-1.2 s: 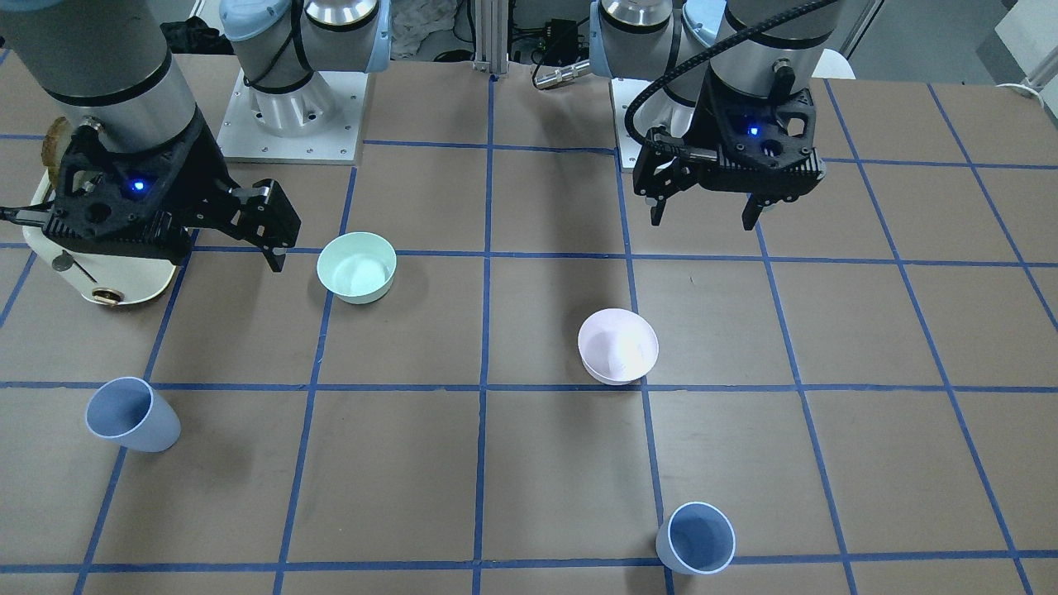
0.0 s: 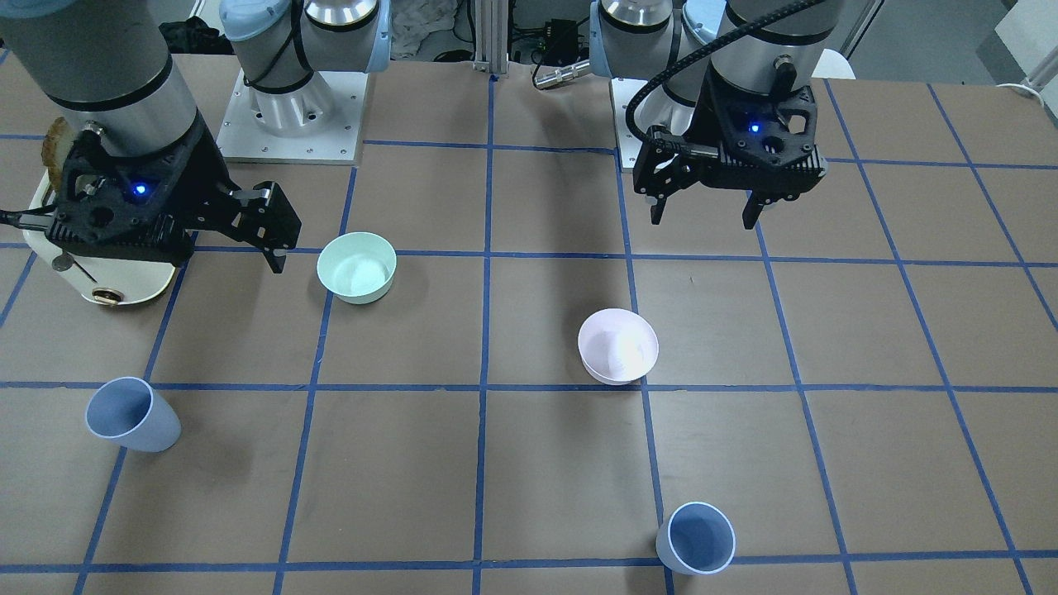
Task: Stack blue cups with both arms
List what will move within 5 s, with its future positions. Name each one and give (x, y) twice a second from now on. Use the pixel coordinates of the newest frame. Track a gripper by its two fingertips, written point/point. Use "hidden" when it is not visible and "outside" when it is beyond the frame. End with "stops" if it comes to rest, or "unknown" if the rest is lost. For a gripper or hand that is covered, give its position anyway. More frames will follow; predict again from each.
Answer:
blue cup: (134, 415) (134, 415) (134, 415) (134, 415) (134, 415) (134, 415) (134, 415) (153, 408) (175, 400) (239, 385) (401, 357)
blue cup: (696, 539) (696, 539) (696, 539) (696, 539) hidden hidden (499, 413) (492, 406) (484, 397) stops
robot's left gripper: (740, 226)/(656, 222) (731, 294)/(648, 290) (720, 482)/(637, 475) (694, 534)/(624, 525) (678, 540)/(658, 537) (608, 516)/(604, 515) (472, 417)/(469, 417) (457, 394)/(452, 395) (511, 385)/(450, 387) (645, 328)/(565, 326) (697, 256)/(614, 250)
robot's right gripper: (278, 266)/(188, 260) (273, 269)/(183, 263) (207, 317)/(119, 313) (113, 387)/(33, 388) (118, 407)/(46, 410) (132, 407)/(69, 410) (131, 404)/(103, 404) (112, 396)/(108, 397) (126, 393)/(122, 393) (206, 385)/(202, 385) (378, 343)/(375, 342)

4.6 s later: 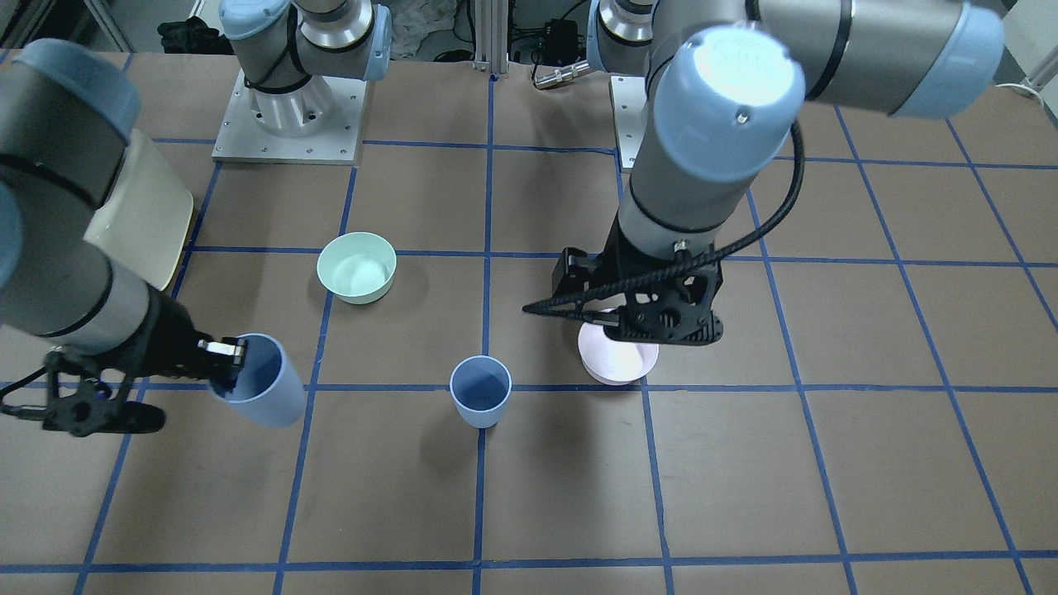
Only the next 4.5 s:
blue cup: (261, 380) (429, 352) (461, 355) (475, 362) (482, 369) stops
robot's left gripper: (658, 312)/(578, 308) (705, 251)/(622, 246) (724, 233)/(642, 231) (726, 230)/(644, 228) stops
robot's right gripper: (233, 378)/(229, 378) (402, 340)/(399, 340) (456, 346)/(452, 346) (457, 352)/(453, 352) (459, 361)/(454, 360) (439, 374)/(394, 373) (329, 324)/(244, 327) (287, 259)/(196, 268) (290, 251)/(199, 261) (292, 252)/(202, 262)

